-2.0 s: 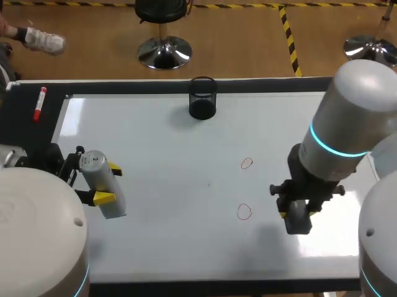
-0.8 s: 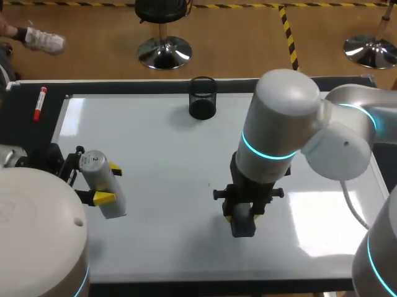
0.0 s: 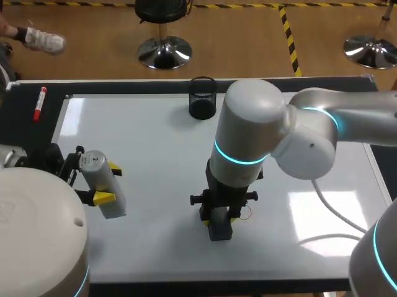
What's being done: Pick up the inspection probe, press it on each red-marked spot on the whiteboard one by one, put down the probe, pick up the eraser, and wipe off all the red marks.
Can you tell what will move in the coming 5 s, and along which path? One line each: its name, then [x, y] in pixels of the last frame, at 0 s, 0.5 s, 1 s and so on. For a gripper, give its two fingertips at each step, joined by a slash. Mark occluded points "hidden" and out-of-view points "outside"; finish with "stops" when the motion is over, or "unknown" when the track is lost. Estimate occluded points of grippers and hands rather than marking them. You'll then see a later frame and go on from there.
black whiteboard eraser: [220, 223] [216, 225] [228, 222] [247, 216] [266, 209] [277, 209] [264, 209] [252, 211] [240, 212] [249, 211] [272, 209]
robot's right gripper: [208, 224]/[226, 222] [205, 226]/[223, 224] [216, 223]/[234, 222] [235, 216]/[252, 217] [256, 209]/[274, 212] [269, 208]/[287, 211] [251, 209]/[269, 210] [226, 213]/[244, 213] [221, 215]/[238, 214] [234, 213]/[252, 213] [257, 211]/[274, 211]

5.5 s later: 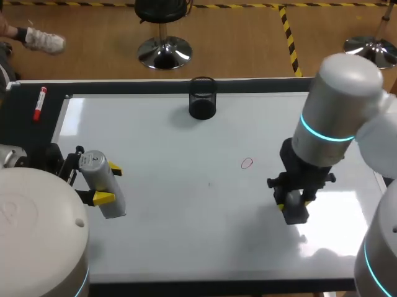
silver cylindrical probe: [104, 184] [104, 184] [104, 184] [104, 184] [104, 184] [116, 175] [138, 164] [160, 151] [182, 140] [200, 135] [213, 135]
black whiteboard eraser: [294, 207] [316, 203] [324, 200] [331, 196] stops
robot's left gripper: [121, 172]/[115, 193] [121, 172]/[115, 193] [121, 172]/[115, 193] [121, 172]/[115, 193] [121, 172]/[115, 193] [133, 163]/[128, 183] [154, 153]/[148, 172] [179, 140]/[172, 158] [200, 132]/[192, 147] [218, 127]/[210, 141] [231, 128]/[225, 143]
robot's right gripper: [280, 208]/[297, 206] [301, 203]/[319, 201] [313, 195]/[330, 193] stops

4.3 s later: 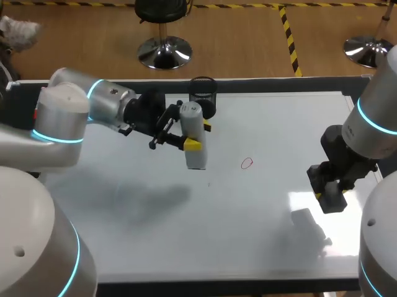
silver cylindrical probe: [194, 135] [209, 135] [220, 135] [231, 135] [241, 135] [246, 136] stops
robot's left gripper: [211, 128]/[203, 143] [227, 128]/[220, 143] [237, 129]/[233, 143] [249, 128]/[245, 142] [257, 127]/[253, 140] [261, 128]/[257, 142] stops

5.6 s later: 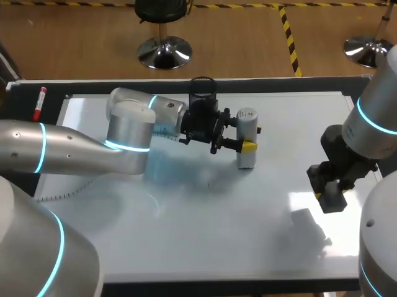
silver cylindrical probe: [247, 138] [249, 138] [250, 133] [245, 128] [235, 125] [215, 121] [194, 121] [162, 119] [142, 119] [132, 121] [123, 124]
robot's left gripper: [261, 131]/[258, 144] [263, 132]/[259, 146] [267, 126]/[263, 140] [263, 122]/[259, 135] [251, 118]/[247, 132] [231, 113]/[227, 128] [209, 113]/[205, 128] [179, 107]/[175, 123] [147, 112]/[144, 128] [138, 113]/[134, 129] [138, 113]/[134, 129]

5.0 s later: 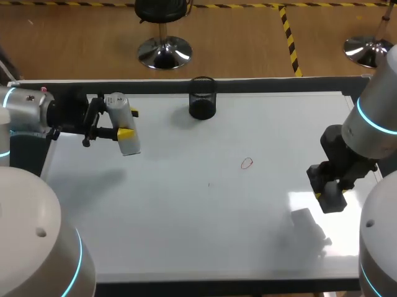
black whiteboard eraser: [331, 196] [332, 191] [321, 179] [295, 171] [268, 166] [250, 165] [233, 165] [216, 165] [218, 162] [219, 158] [233, 156]
robot's right gripper: [315, 196]/[332, 194] [316, 191]/[333, 189] [307, 179]/[325, 179] [282, 172]/[300, 172] [256, 168]/[274, 168] [236, 164]/[254, 163] [220, 165]/[237, 164] [207, 168]/[223, 166] [202, 166]/[218, 165] [208, 161]/[224, 160] [222, 161]/[238, 161]

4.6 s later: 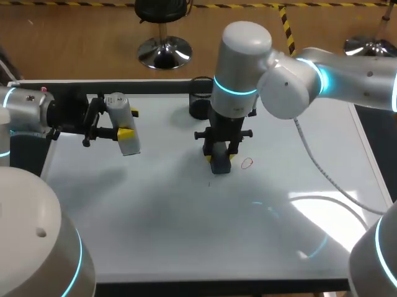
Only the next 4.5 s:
black whiteboard eraser: [220, 158] [236, 156] [253, 154] [261, 154] [247, 156] [237, 161] [246, 160] [264, 158] [278, 153] [298, 154]
robot's right gripper: [210, 161]/[226, 160] [226, 161]/[241, 161] [244, 157]/[259, 158] [254, 155]/[270, 156] [237, 158]/[253, 158] [226, 163]/[242, 163] [236, 163]/[252, 163] [254, 161]/[270, 162] [267, 155]/[283, 154] [287, 156]/[304, 156]

